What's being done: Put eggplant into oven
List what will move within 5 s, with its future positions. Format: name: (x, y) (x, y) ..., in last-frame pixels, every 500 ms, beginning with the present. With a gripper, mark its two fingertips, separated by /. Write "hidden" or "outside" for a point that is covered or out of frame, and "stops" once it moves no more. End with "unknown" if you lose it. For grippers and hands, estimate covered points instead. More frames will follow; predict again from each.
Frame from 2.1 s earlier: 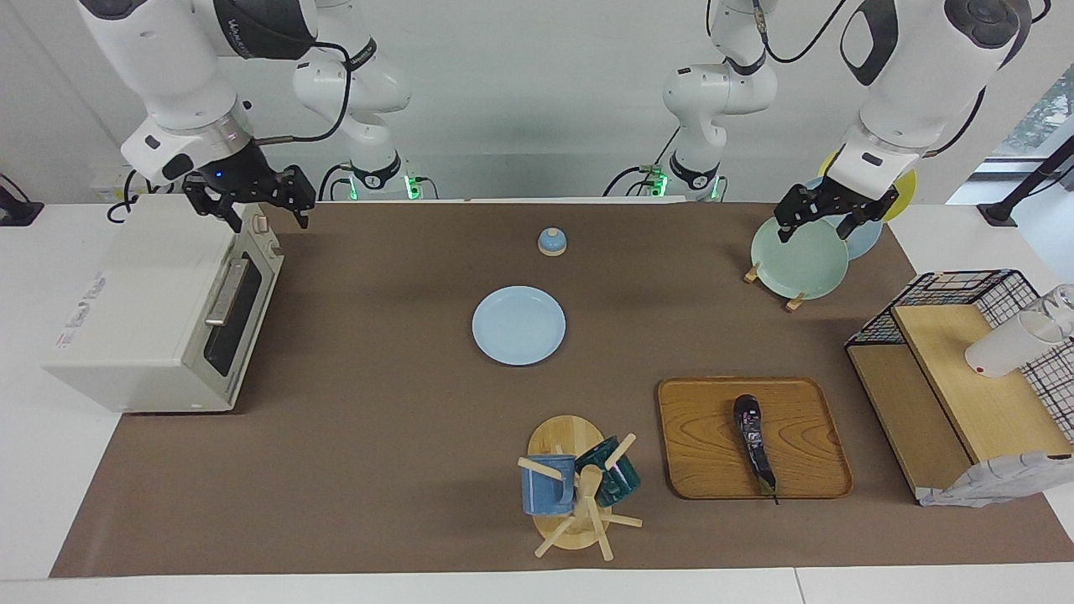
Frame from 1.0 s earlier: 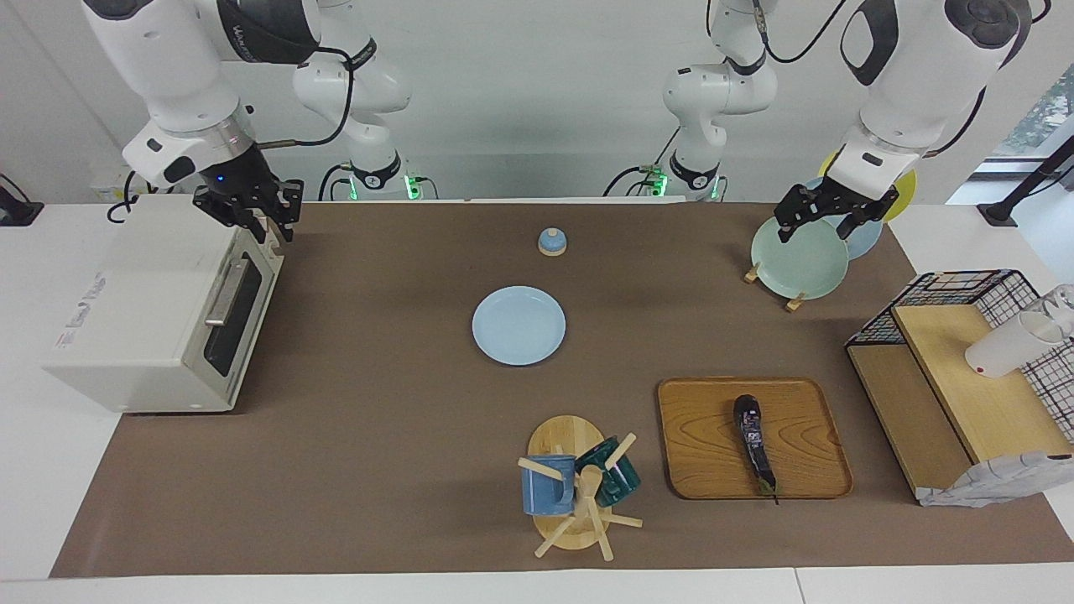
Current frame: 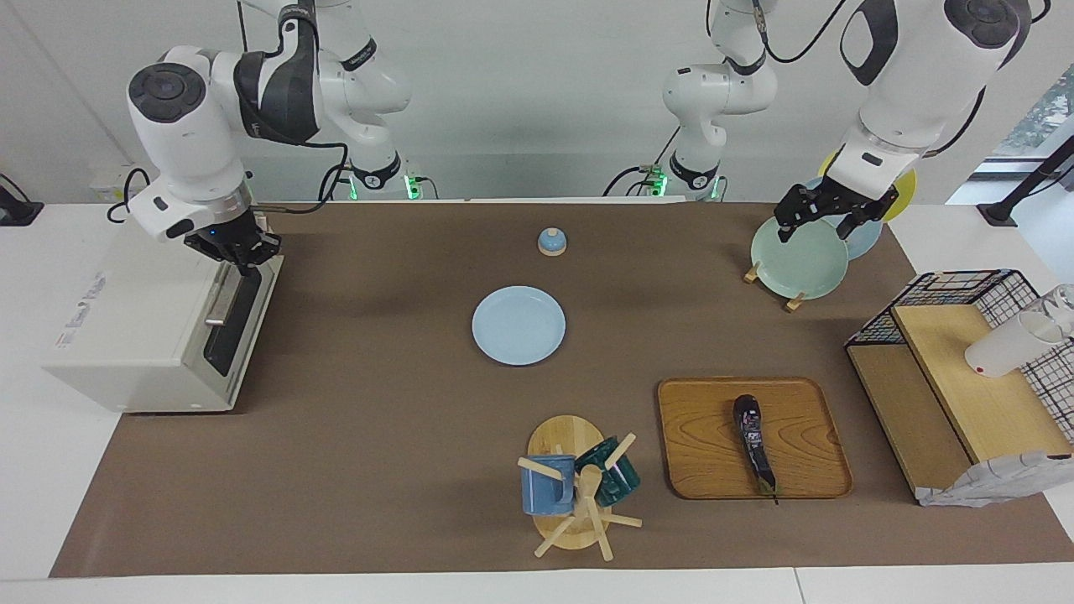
dark purple eggplant: (755, 443) (755, 443) (755, 443) (755, 443) (755, 443) (755, 443) (755, 443) (755, 443) (752, 443) (717, 376) (598, 321)
oven door with glass window: (235, 319) (235, 319) (235, 319) (235, 319) (238, 319) (254, 324) (269, 329) (287, 337) stops
robot's left gripper: (786, 237)/(841, 233) (786, 237)/(841, 233) (789, 247)/(843, 243) (769, 339)/(819, 335) (740, 401)/(787, 400) (719, 416)/(768, 419) (719, 421)/(767, 424) (718, 420)/(761, 422) (729, 421)/(753, 422) (704, 356)/(729, 355) (568, 300)/(591, 300)
robot's right gripper: (245, 272)/(246, 272) (232, 281)/(233, 281) (234, 284)/(234, 284) (234, 283)/(234, 284) (241, 285)/(241, 285) (278, 295)/(278, 295) (316, 315)/(316, 315) (337, 335)/(337, 335) (338, 334)/(338, 334) (343, 331)/(359, 331) (330, 328)/(373, 328)

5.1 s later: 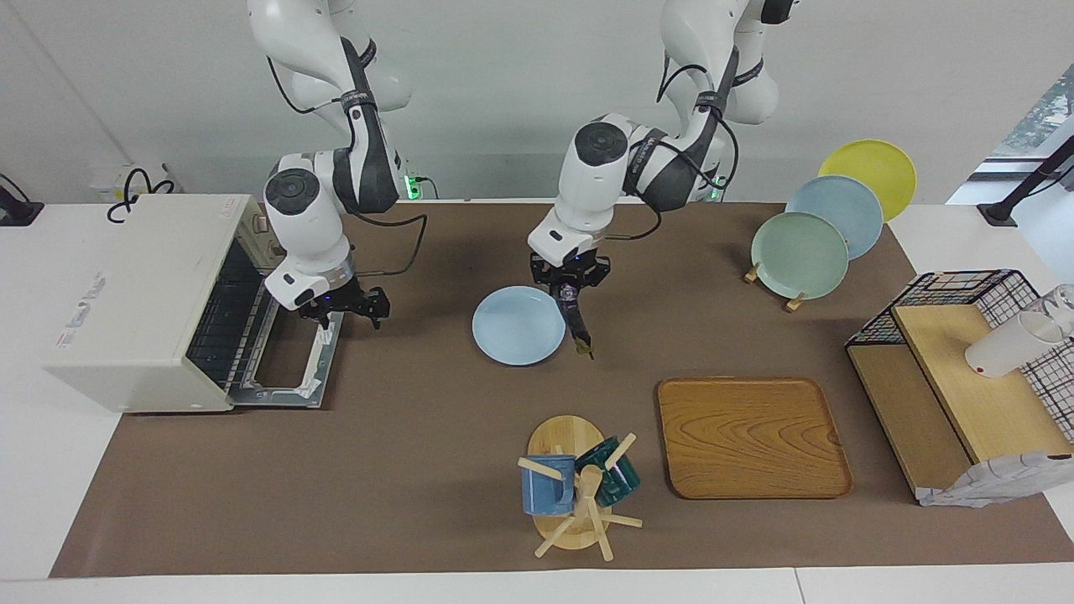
dark purple eggplant: (571, 310) (528, 320) (522, 328) (520, 327) (519, 327) (519, 327) (519, 327) (519, 327) (519, 327) (519, 327) (503, 316)
robot's left gripper: (551, 296)/(574, 297) (509, 313)/(530, 315) (502, 312)/(522, 314) (500, 311)/(532, 315) (589, 312)/(636, 315) (723, 306)/(773, 306) (756, 253)/(807, 252) (762, 234)/(815, 231) (757, 229)/(811, 227) (758, 235)/(812, 233) (759, 237)/(813, 236)
robot's right gripper: (328, 327)/(375, 327) (328, 327)/(375, 327) (327, 327)/(375, 327) (327, 326)/(375, 326) (336, 324)/(384, 323) (467, 288)/(518, 285) (566, 302)/(610, 299) (556, 316)/(587, 314) (551, 315)/(572, 314) (549, 314)/(561, 314) (549, 313)/(550, 313)

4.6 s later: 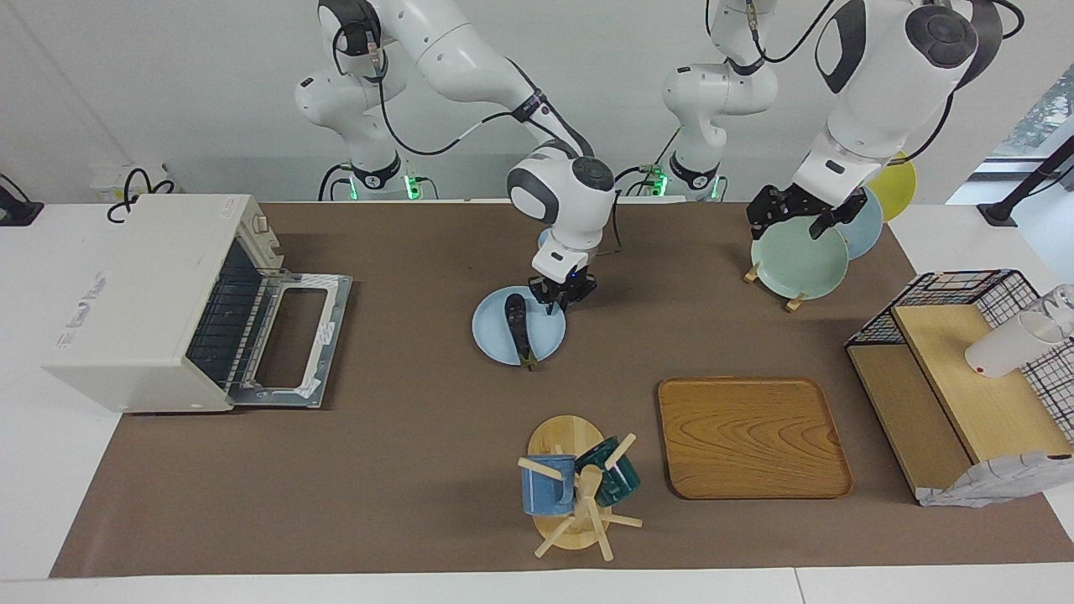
dark purple eggplant: (519, 327) (500, 315) (472, 310) (408, 312) (323, 296) (260, 305) (234, 315) stops
light blue plate: (519, 325) (505, 318) (474, 313) (409, 316) (325, 300) (263, 307) (235, 316) stops
robot's right gripper: (549, 314)/(561, 314) (547, 313)/(548, 313) (515, 311)/(516, 311) (466, 317)/(467, 317) (364, 297)/(365, 297) (309, 298)/(311, 298) (286, 309)/(287, 309) (278, 310)/(291, 308) (281, 305)/(297, 303) (352, 320)/(352, 320) (361, 338)/(362, 338)

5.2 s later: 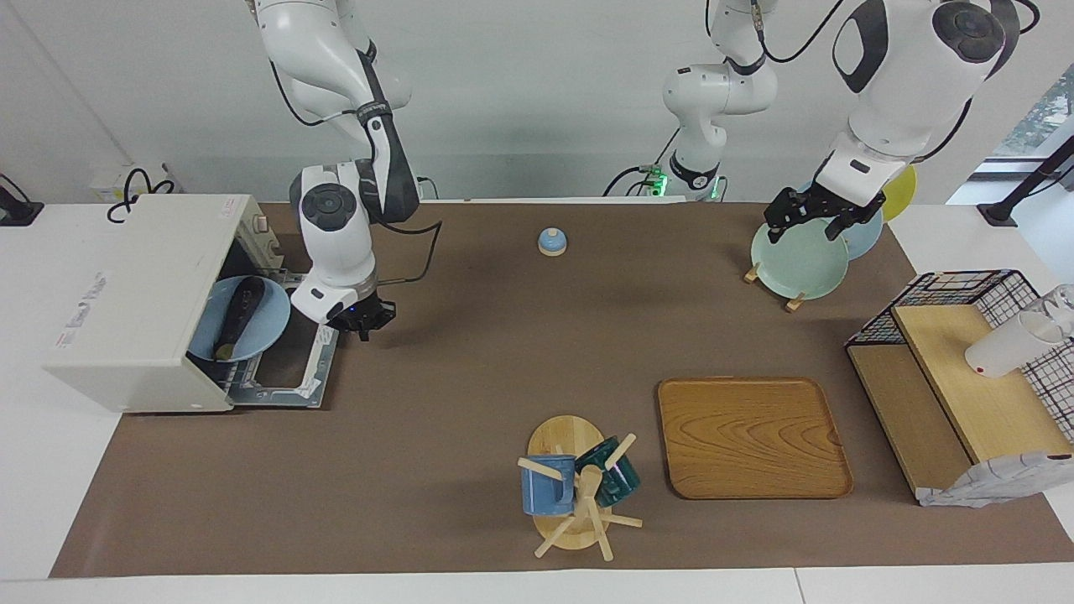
light blue plate: (237, 319) (237, 319) (237, 319) (237, 319) (222, 314) (196, 314) stops
oven door with glass window: (292, 339) (292, 339) (292, 339) (292, 339) (279, 333) (244, 321) (235, 319) stops
robot's right gripper: (363, 339)/(364, 339) (364, 339)/(364, 339) (360, 343)/(361, 343) (342, 348)/(343, 348) (326, 335)/(326, 335) (249, 304)/(249, 304) (223, 280)/(223, 280) (227, 258)/(242, 256) (210, 256)/(272, 246) (204, 246)/(269, 237) (223, 240)/(286, 232)

